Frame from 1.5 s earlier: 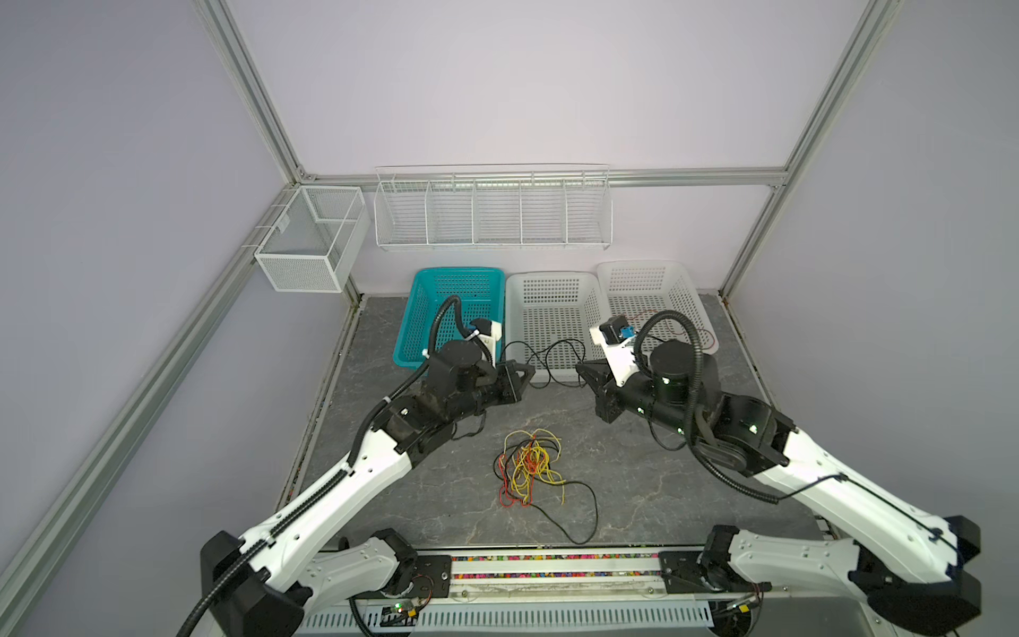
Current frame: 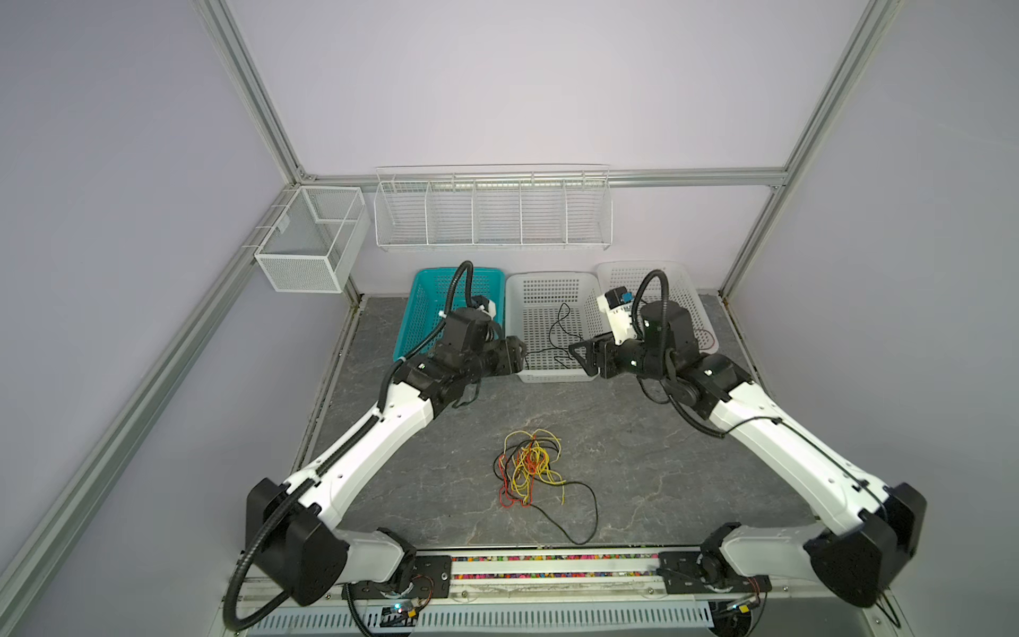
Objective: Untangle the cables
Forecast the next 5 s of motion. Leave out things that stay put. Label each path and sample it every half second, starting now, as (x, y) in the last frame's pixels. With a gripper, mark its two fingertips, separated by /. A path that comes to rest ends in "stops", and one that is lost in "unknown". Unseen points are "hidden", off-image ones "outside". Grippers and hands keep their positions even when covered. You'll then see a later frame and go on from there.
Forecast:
black cable: (524, 457) (524, 457) (524, 457) (524, 457) (524, 456) (521, 448) (512, 422) (504, 398) (516, 386) (526, 384) (518, 389)
black cable: (562, 505) (562, 505) (562, 505) (562, 505) (562, 504) (562, 497) (560, 493) (556, 489) (550, 489) stops
red cable: (516, 479) (516, 479) (516, 479) (516, 479) (516, 478) (515, 473) (511, 464) (504, 459) (503, 454) (500, 463) (499, 466)
robot's left gripper: (496, 352)/(526, 349) (500, 434)/(527, 434) (504, 447)/(525, 448) (507, 451)/(522, 453) (515, 452)/(521, 452) (519, 432)/(521, 432) (505, 385)/(506, 385) (480, 336)/(482, 336) (506, 339)/(507, 339) (520, 346)/(522, 346) (513, 349)/(514, 349)
robot's right gripper: (569, 350)/(593, 341) (557, 462)/(574, 444) (546, 474)/(563, 456) (539, 472)/(556, 456) (540, 469)/(551, 459) (539, 466)/(542, 463) (539, 463)/(540, 462) (538, 461)/(538, 461) (538, 463)/(551, 449) (516, 456)/(529, 436) (486, 442)/(495, 430)

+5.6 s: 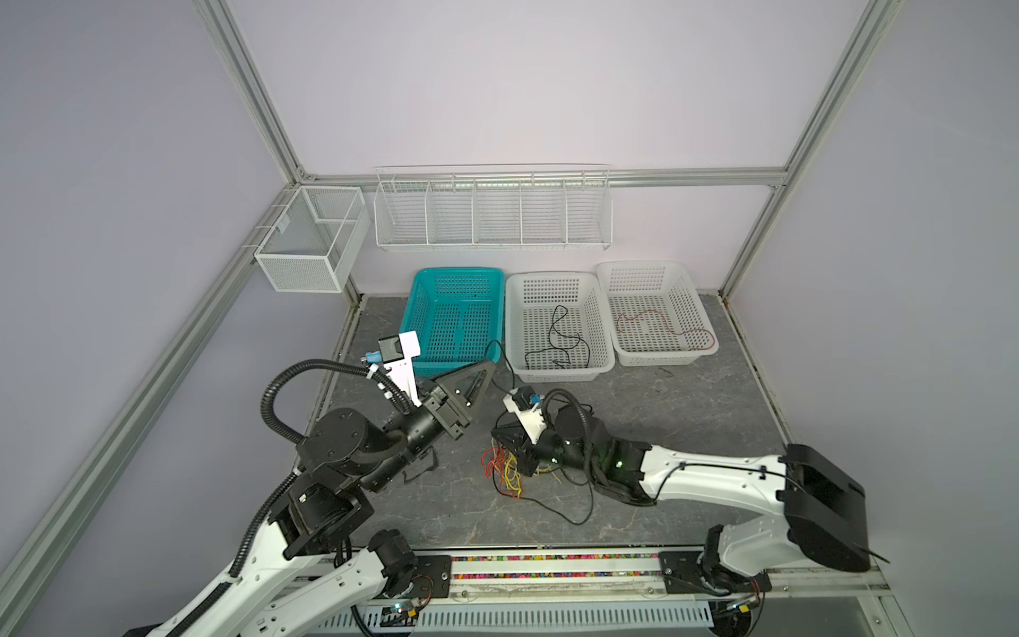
black cable: (508, 384) (530, 365) (538, 379) (549, 382) (580, 364) (610, 346) (605, 328) (575, 309) (561, 326) (554, 339) (561, 340)
black cable: (546, 490) (529, 473) (557, 479) (553, 489) (552, 502) (551, 514) (546, 517) (538, 514) (527, 505) (517, 496) (520, 497)
yellow cable: (519, 468) (517, 444) (546, 443) (546, 451) (539, 460) (532, 469) (526, 469) (521, 463) (514, 450) (509, 439) (518, 446)
red cable: (500, 465) (513, 443) (540, 444) (538, 451) (532, 457) (525, 463) (520, 460) (517, 452) (516, 438) (514, 427) (521, 434)
robot's left gripper: (488, 363)/(495, 364) (482, 405)/(500, 406) (506, 435)/(522, 434) (518, 440)/(526, 439) (525, 444)/(526, 444) (514, 467)/(516, 467) (504, 462)/(506, 462) (500, 451)/(502, 451) (496, 426)/(499, 427) (489, 421)/(491, 422) (498, 427)/(501, 428)
robot's right gripper: (492, 433)/(493, 432) (523, 390)/(524, 389) (537, 393)/(538, 392) (535, 401)/(535, 399) (549, 394)/(550, 393) (611, 349)/(612, 347) (624, 313)/(625, 312) (578, 279)/(579, 278) (546, 287)/(547, 286) (544, 313)/(558, 310) (565, 325)/(584, 320)

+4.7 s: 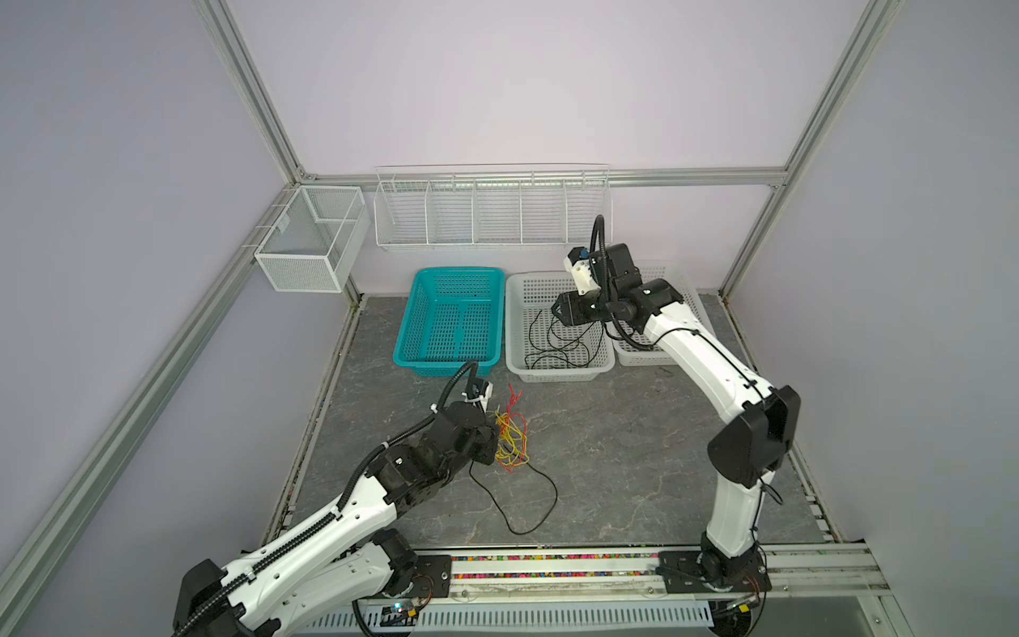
yellow cable: (509, 438) (524, 451) (530, 451) (530, 441) (553, 437) (573, 436) (581, 450) (569, 454) (555, 451) stops
red cable: (514, 427) (525, 438) (533, 438) (535, 433) (553, 434) (568, 436) (574, 444) (565, 448) (553, 449) stops
robot's left gripper: (491, 422)/(493, 422) (504, 431)/(506, 432) (514, 430)/(516, 431) (512, 434)/(514, 435) (500, 436)/(502, 436) (502, 447)/(504, 448) (494, 447)/(496, 448) (503, 450)/(505, 451) (516, 454)/(518, 454) stops
robot's right gripper: (553, 310)/(571, 307) (553, 385)/(568, 374) (544, 453)/(558, 438) (546, 433)/(547, 432) (595, 412)/(596, 412) (629, 418)/(630, 418) (655, 421)/(656, 421) (624, 427)/(627, 427) (582, 443)/(599, 431) (552, 451)/(568, 434) (555, 443)/(557, 441)

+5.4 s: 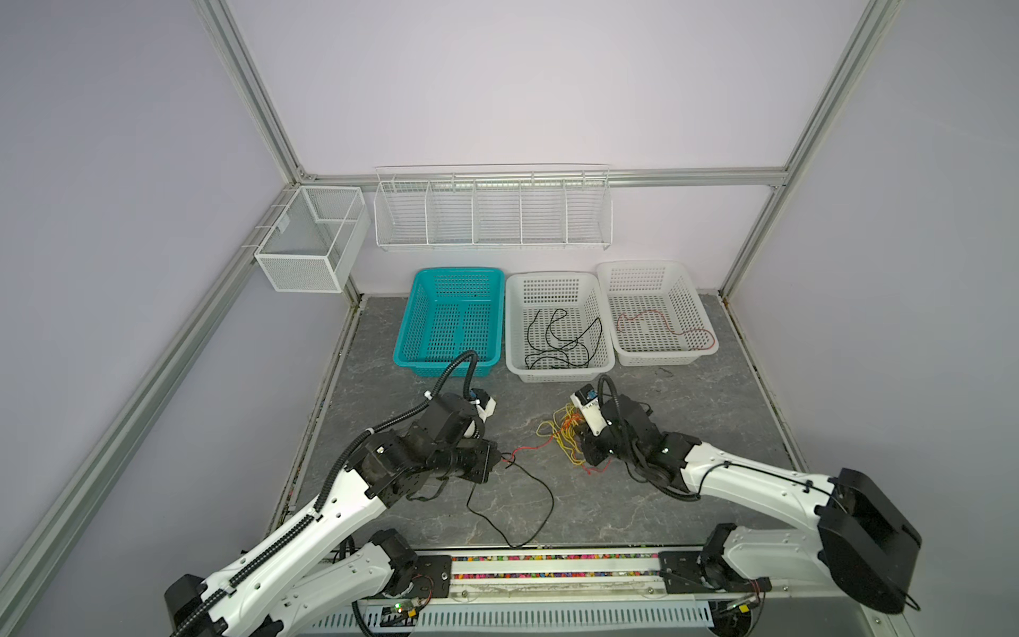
black cable: (511, 498) (504, 493) (496, 487) (489, 481) (488, 478) (490, 478) (490, 478) (494, 475) (496, 458) (496, 432) (515, 382)
yellow cable: (567, 436) (577, 431) (586, 426) (594, 422) stops
red cable: (562, 444) (571, 445) (579, 445) (586, 446) stops
robot's left gripper: (496, 457)/(498, 458) (484, 444)/(486, 445) (494, 433)/(506, 435) (466, 467)/(488, 459) (447, 490)/(468, 474) (446, 496)/(467, 482) (451, 494)/(465, 486) (460, 487)/(464, 484) (460, 488)/(462, 487) (466, 445)/(468, 445) (500, 370)/(502, 370)
robot's right gripper: (575, 429)/(576, 429) (598, 421)/(598, 420) (596, 422)/(597, 422) (604, 419)/(605, 419) stops

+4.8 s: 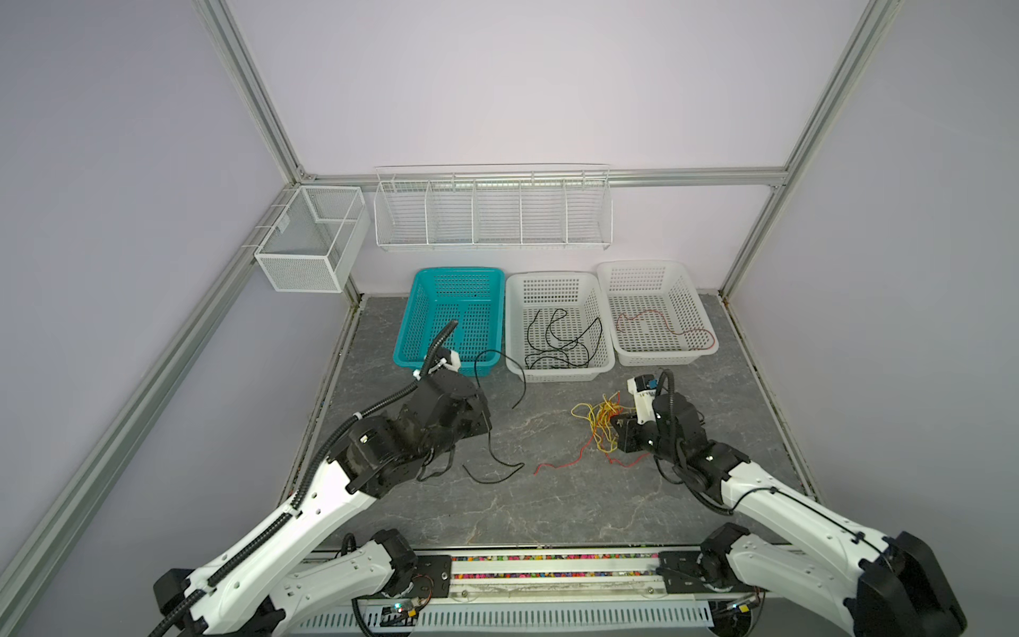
black cable: (495, 417) (545, 330) (553, 306) (548, 317) (545, 322) (545, 333) stops
yellow cable: (600, 422) (599, 425) (596, 427) (594, 427) (594, 427) (588, 428) (575, 429) (568, 432) stops
red cable: (592, 446) (591, 449) (584, 451) (583, 451) (583, 451) (579, 453) (571, 458) (564, 463) stops
robot's left gripper: (483, 402)/(485, 401) (527, 311)/(529, 310) (551, 273)/(553, 273) (547, 297)/(549, 297) (536, 317)/(554, 318) (531, 387)/(554, 386) (539, 442)/(561, 442) (536, 448)/(553, 445) (534, 437)/(544, 434) (538, 436)/(546, 433) (531, 441)/(543, 438)
robot's right gripper: (610, 419)/(612, 419) (609, 422)/(610, 422) (605, 425)/(606, 424) (603, 426)/(604, 426) (603, 426)/(604, 426) (598, 424)/(599, 424) (585, 429)/(586, 428) (577, 432)/(578, 432) stops

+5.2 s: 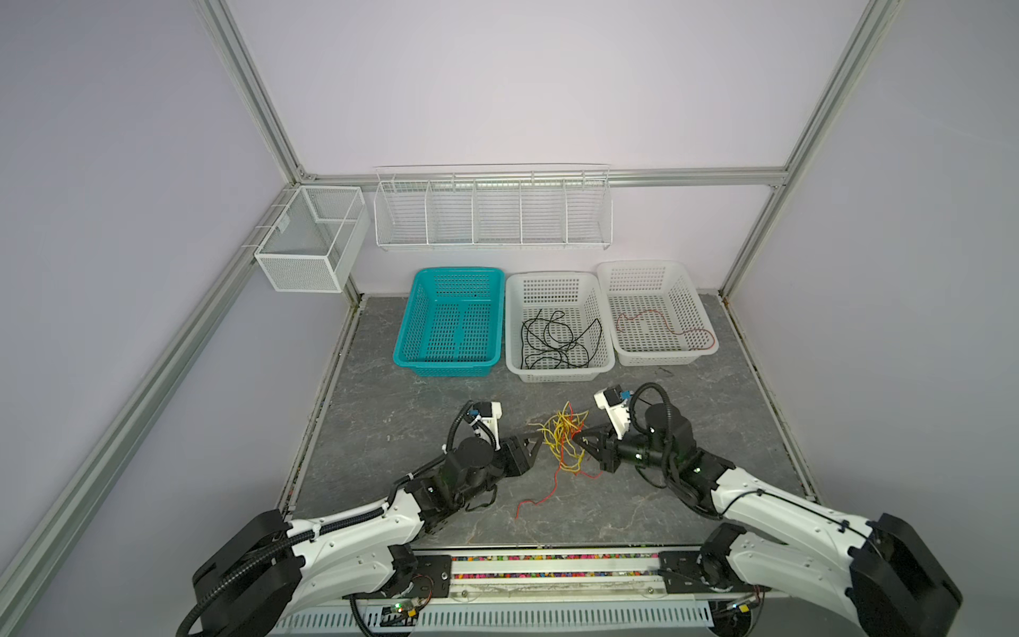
yellow cable: (562, 435) (562, 438) (559, 439) (545, 435) (540, 439) (547, 444) stops
red cable: (557, 467) (557, 468) (559, 468) (562, 471) (568, 467) (578, 477) (578, 487) (566, 488) (559, 486) (572, 473) (584, 463)
robot's left gripper: (528, 439)/(542, 436) (531, 439)/(543, 437) (539, 441)/(541, 440) (501, 423)/(502, 423) (473, 424)/(474, 423) (483, 431)/(485, 431) (492, 440)/(494, 440) (488, 446)/(490, 445) (488, 448)/(490, 448) (483, 450)/(485, 450) (471, 457)/(473, 456)
robot's right gripper: (572, 438)/(572, 437) (571, 439)/(571, 439) (570, 440)/(571, 439) (573, 433)/(574, 432) (573, 428)/(574, 428) (569, 436)/(581, 430) (570, 429)/(584, 422) (581, 431)/(596, 425) (581, 480)/(597, 472) (597, 465)/(598, 464) (672, 416)/(674, 416)

